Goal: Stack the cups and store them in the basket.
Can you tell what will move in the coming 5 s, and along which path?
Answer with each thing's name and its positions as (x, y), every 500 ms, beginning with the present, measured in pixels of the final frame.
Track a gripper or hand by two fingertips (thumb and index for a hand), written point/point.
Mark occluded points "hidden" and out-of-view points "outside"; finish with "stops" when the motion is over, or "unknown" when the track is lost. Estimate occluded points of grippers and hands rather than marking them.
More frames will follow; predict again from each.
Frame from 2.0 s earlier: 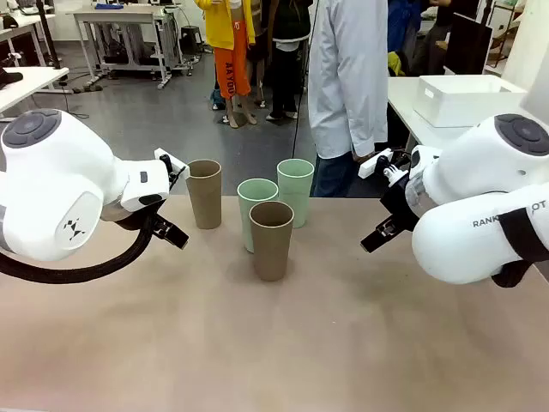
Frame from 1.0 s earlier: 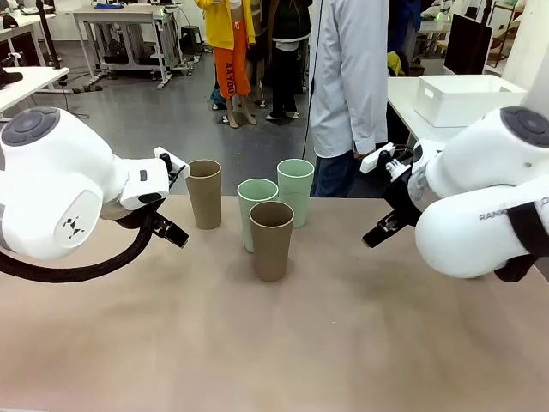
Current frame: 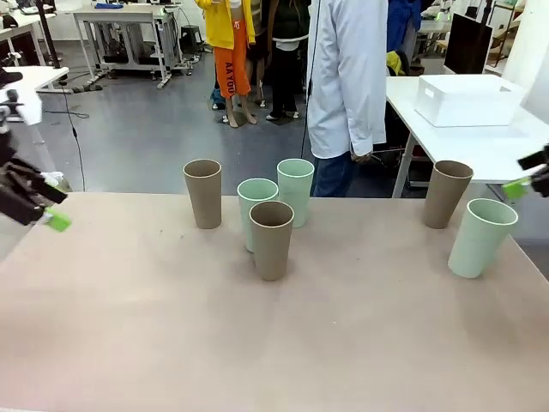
hand on the left: outside outside outside outside outside (310, 155)/(304, 159) (274, 180)/(268, 184) (232, 191)/(226, 194) (235, 190)/(228, 193) (231, 194)/(225, 197) (228, 195)/(223, 197)
hand on the right: (352, 157)/(358, 162) (353, 157)/(359, 162) (354, 157)/(360, 161) (353, 157)/(359, 161) (349, 155)/(356, 160) (347, 152)/(351, 156) (349, 155)/(353, 159) (336, 173)/(340, 178) (334, 178)/(338, 182) (337, 177)/(340, 181) (334, 181)/(338, 185)
robot's left gripper: (82, 222)/(77, 196) (31, 227)/(40, 198) (36, 217)/(46, 185) stops
robot's right gripper: (505, 167)/(488, 190) (547, 177)/(540, 202) outside/(547, 202) stops

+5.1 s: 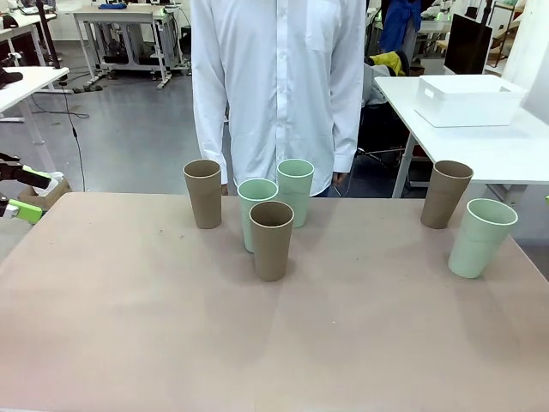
hand on the left: (227, 195)/(222, 197) (238, 187)/(231, 192) (240, 190)/(234, 194) stops
hand on the right: (334, 182)/(337, 186) (333, 191)/(338, 196) stops
robot's left gripper: (39, 215)/(49, 183) (48, 209)/(58, 181) (87, 179)/(102, 161) (102, 186)/(120, 163) (122, 200)/(138, 175) (123, 198)/(138, 174) (151, 193)/(162, 172) (161, 199)/(171, 179) (166, 202)/(175, 183) (170, 202)/(177, 183) (184, 201)/(186, 182)
robot's right gripper: outside/(547, 202) outside/(545, 193) (537, 135)/(541, 149) (537, 168)/outside (532, 177)/outside (533, 179)/outside (520, 202)/(538, 223) (499, 220)/(518, 242) (494, 229)/(515, 250) (494, 230)/(514, 251) (488, 232)/(506, 254)

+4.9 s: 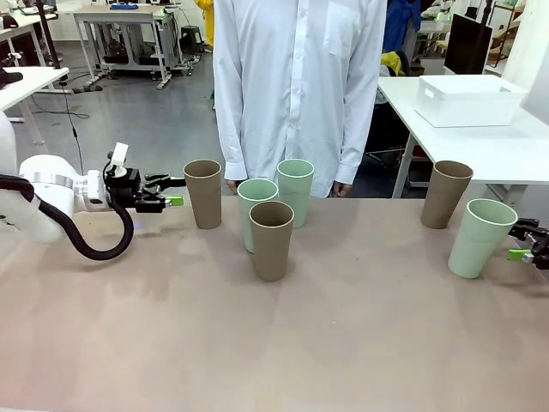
robot's left gripper: (182, 201)/(185, 182) (187, 201)/(189, 182) (191, 200)/(192, 181) (200, 203)/(202, 184) (211, 212)/(213, 193) (218, 212)/(220, 193) (220, 210)/(222, 191) stops
robot's right gripper: (489, 232)/(508, 253) (484, 232)/(502, 254) (479, 230)/(496, 252) (477, 231)/(494, 253) (472, 232)/(490, 254) (463, 232)/(480, 254) (458, 232)/(474, 254) (456, 233)/(473, 255) (454, 236)/(465, 251) stops

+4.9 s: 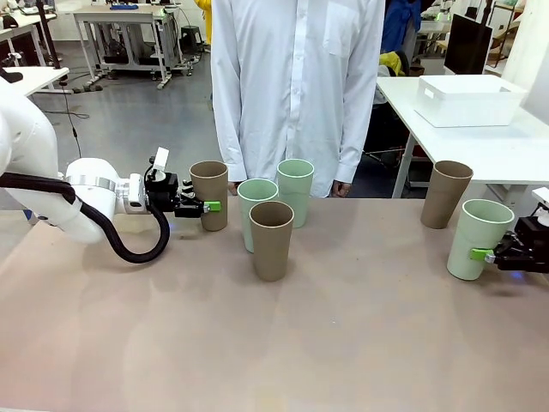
brown cup: (211, 195) (196, 187) (172, 198) (147, 208) (126, 216) (124, 214) (121, 212) stops
green cup: (478, 239) (477, 232) (464, 226) (451, 220) (440, 216) stops
green cup: (258, 215) (258, 215) (258, 215) (258, 215) (258, 215) (258, 215) (258, 215) (258, 215) (258, 215) (256, 207) (223, 150)
green cup: (294, 192) (294, 192) (294, 192) (294, 192) (294, 192) (294, 192) (294, 192) (294, 192) (294, 192) (298, 184) (344, 135)
hand on the left: (241, 191)/(236, 195) (241, 190)/(235, 194) (242, 190)/(236, 194) (242, 190)/(236, 195) (243, 190)/(237, 195) (242, 190)/(236, 195) (242, 190)/(236, 195) (251, 171)/(242, 175) (269, 148)/(246, 151) (278, 170)/(248, 187) (243, 115)/(207, 131)
hand on the right: (332, 192)/(337, 197) (333, 192)/(338, 197) (333, 192)/(339, 197) (334, 192)/(339, 197) (334, 191)/(340, 197) (334, 192)/(339, 197) (334, 192)/(339, 197) (323, 172)/(330, 177) (296, 145)/(313, 153) (287, 151)/(302, 169) (332, 100)/(363, 114)
robot's left gripper: (222, 206)/(223, 190) (212, 201)/(214, 184) (182, 203)/(189, 183) (164, 233)/(174, 209) (139, 235)/(149, 208) (137, 230)/(147, 202) stops
robot's right gripper: (454, 235)/(468, 253) (454, 229)/(468, 249) (435, 220)/(444, 244) (421, 203)/(427, 226) (416, 210)/(420, 233) stops

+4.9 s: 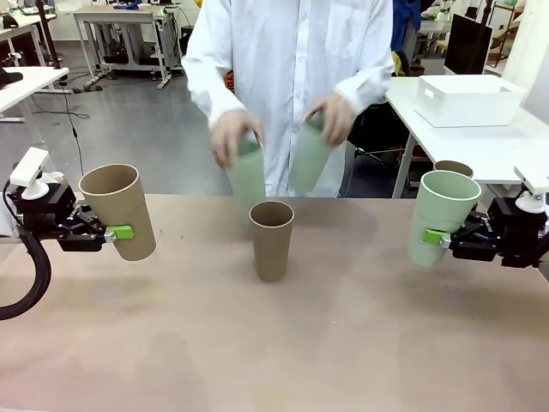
green cup: (246, 178) (131, 41) (93, 112) (99, 136) (105, 161) (110, 181) stops
green cup: (312, 153) (469, 64) (469, 138) (462, 157) (456, 176) (450, 191) stops
brown cup: (271, 239) (271, 239) (271, 239) (271, 239) (271, 239) (259, 228) (196, 168) (133, 109) (85, 76) (95, 130) (99, 152)
brown cup: (446, 194) (446, 194) hidden hidden hidden hidden hidden hidden (481, 80) (468, 139) (461, 164)
hand on the left: (262, 144)/(235, 164) (163, 0)/(93, 0) (122, 71)/(45, 69) (176, 97)/(114, 105) (230, 123)/(184, 141) (263, 137)/(226, 160) (211, 103)/(159, 111) (160, 69)/(92, 61) (121, 55)/(41, 29) (128, 112)/(48, 88) (153, 99)/(96, 99)
hand on the right: (305, 118)/(325, 137) (440, 28)/(515, 19) (442, 100)/(520, 96) (430, 97)/(505, 97) (418, 95)/(490, 98) (412, 89)/(482, 93) (426, 72)/(500, 66) (440, 56)/(518, 39) (450, 54)/(530, 29) (438, 113)/(515, 102) (448, 92)/(491, 98)

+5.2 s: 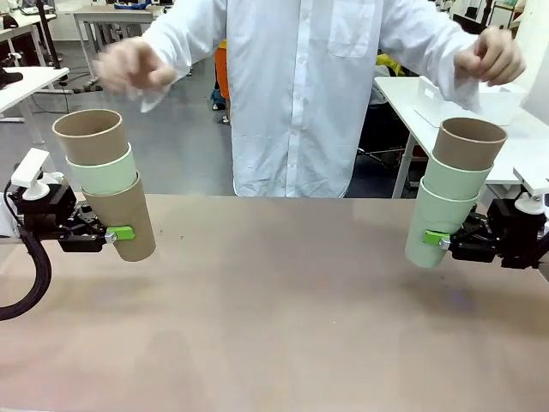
hand on the left: (168, 77)/(127, 86) (217, 173)/(208, 173) (242, 189)/(235, 191) (243, 191)/(235, 192) (239, 190)/(231, 192) (235, 189)/(228, 191) (236, 189)/(229, 192) (258, 193)/(252, 197) (276, 196)/(270, 202) outside outside
hand on the right: (459, 63)/(480, 73) (386, 182)/(394, 187) (338, 189)/(343, 192) (341, 189)/(347, 191) (339, 189)/(345, 192) (337, 189)/(343, 193) (337, 186)/(342, 190) (340, 165)/(343, 169) (343, 151)/(346, 154) (349, 157)/(353, 161) (352, 161)/(358, 166)

